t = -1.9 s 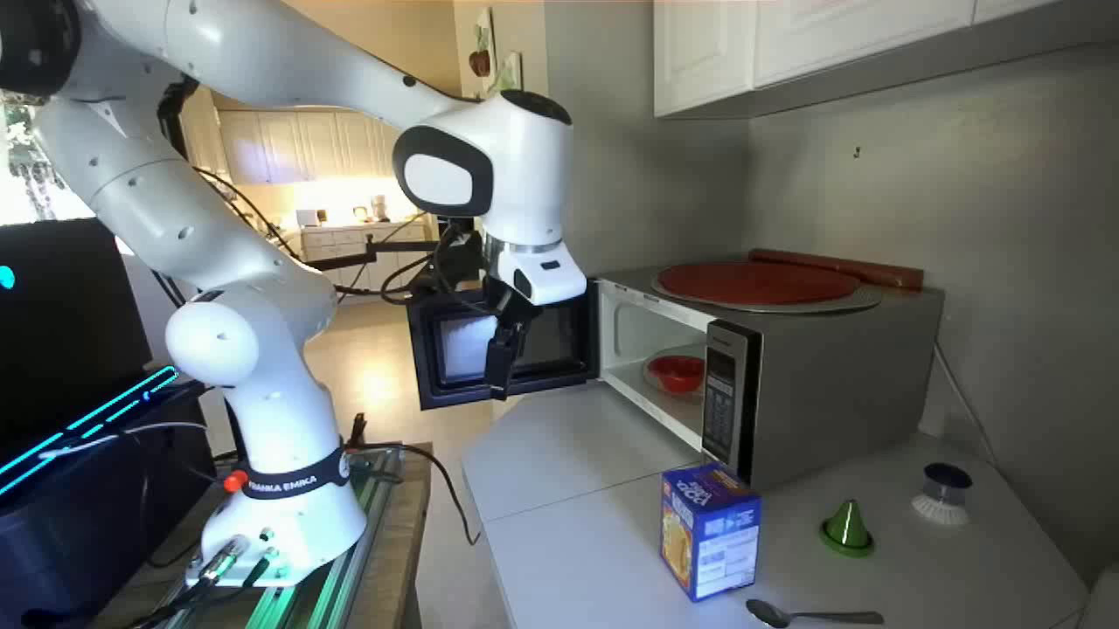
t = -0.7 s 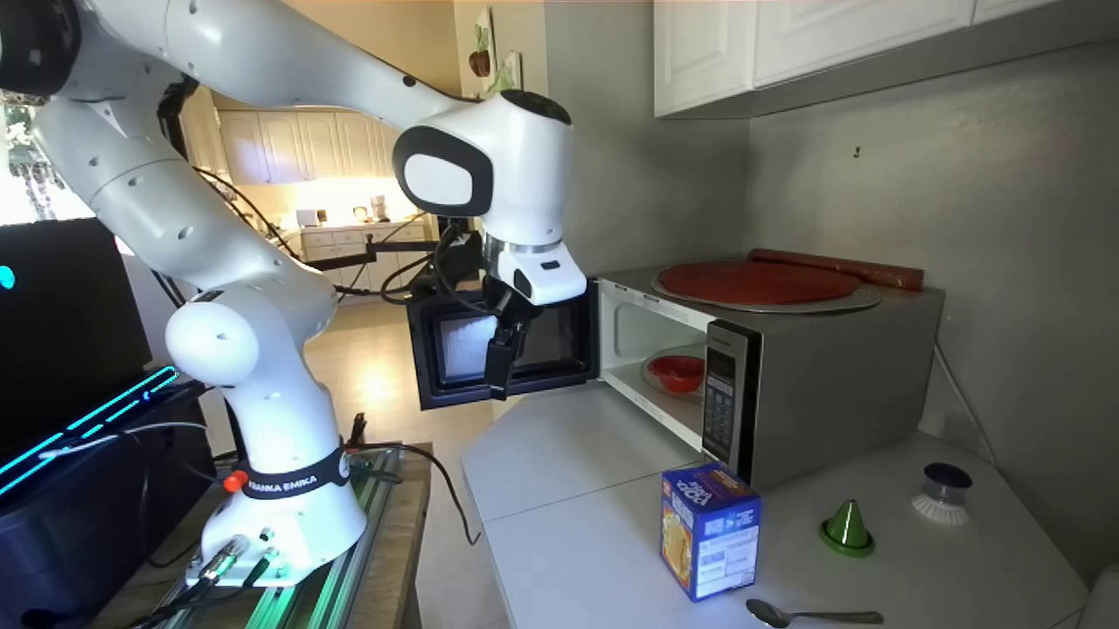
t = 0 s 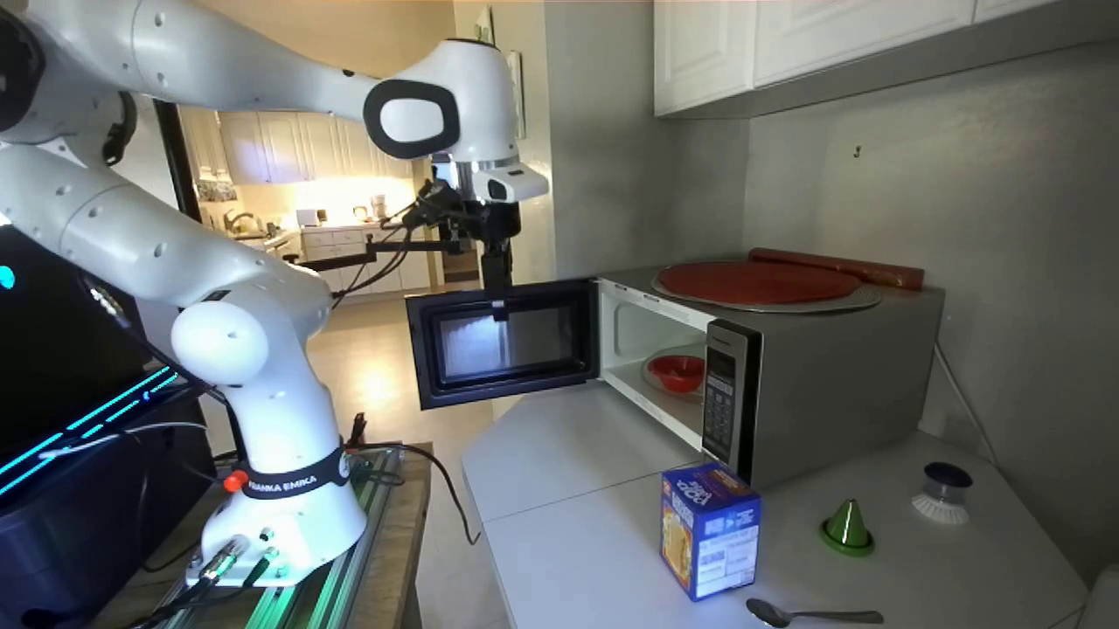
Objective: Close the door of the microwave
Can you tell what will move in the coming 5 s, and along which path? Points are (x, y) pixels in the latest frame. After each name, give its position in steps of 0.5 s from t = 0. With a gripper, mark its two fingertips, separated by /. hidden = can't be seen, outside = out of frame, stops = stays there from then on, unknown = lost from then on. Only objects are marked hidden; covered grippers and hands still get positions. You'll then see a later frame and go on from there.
gripper: (503, 320)/(508, 298) (468, 263)/(462, 259) (461, 261)/(454, 259) (467, 249)/(456, 250) (477, 214)/(454, 223) (466, 220)/(434, 229) (460, 226)/(427, 235) (464, 225)/(430, 234) (479, 237)/(456, 243) (479, 254)/(475, 255) (484, 269)/(484, 269)

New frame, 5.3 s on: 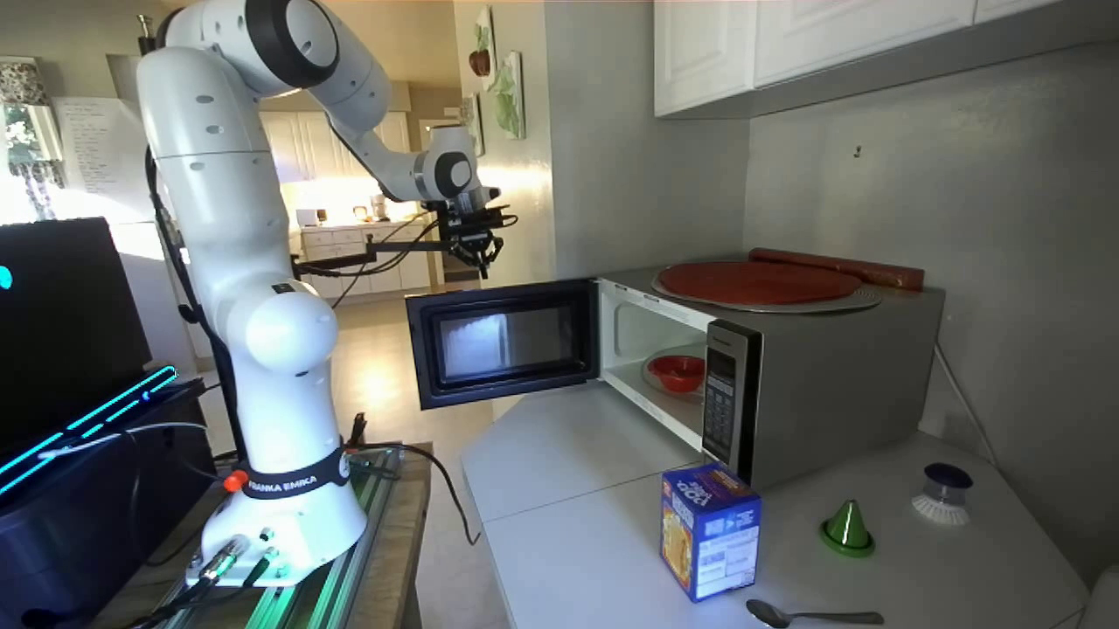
microwave door: (504, 344) (504, 345) (506, 349) (513, 355) (525, 361) (541, 366) (561, 371) (583, 373) (608, 374) (631, 371) (638, 368)
gripper: (486, 277)/(486, 277) (490, 293)/(489, 293) (501, 297)/(501, 297) (502, 287)/(501, 287) (499, 299)/(499, 300) (515, 306)/(515, 306) (538, 314)/(537, 314) (565, 312)/(565, 312) (590, 314)/(590, 314) (608, 318)/(608, 318) (636, 300)/(636, 300)

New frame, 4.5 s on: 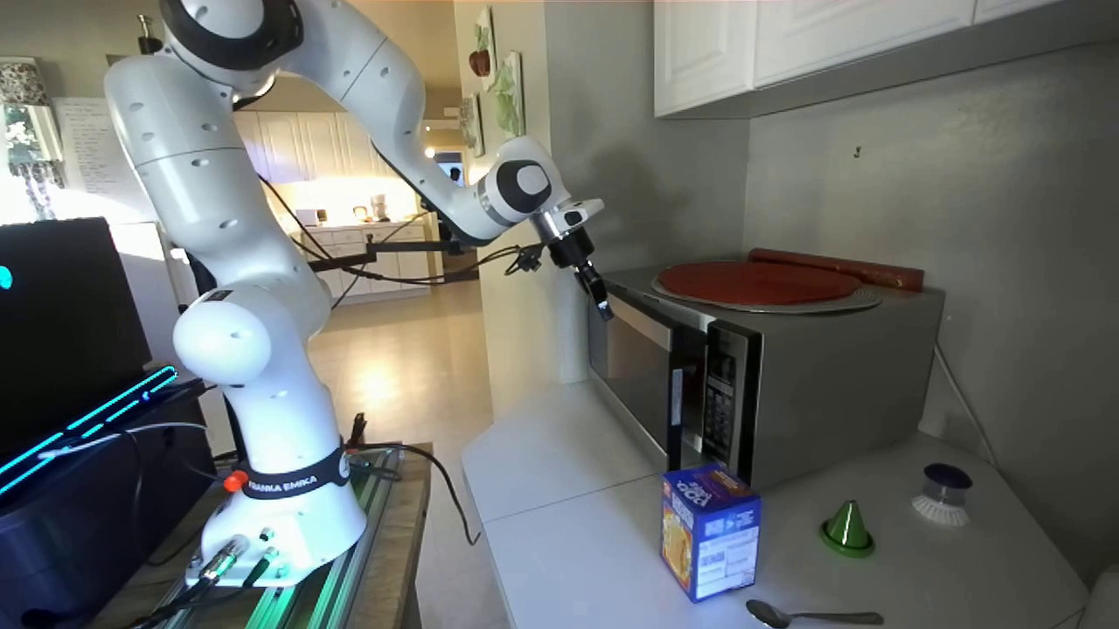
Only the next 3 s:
gripper: (610, 317)/(610, 317) (638, 300)/(638, 300) (643, 313)/(642, 313) (641, 326)/(641, 326) (621, 342)/(616, 341) (579, 361)/(563, 352) (564, 331)/(542, 318)

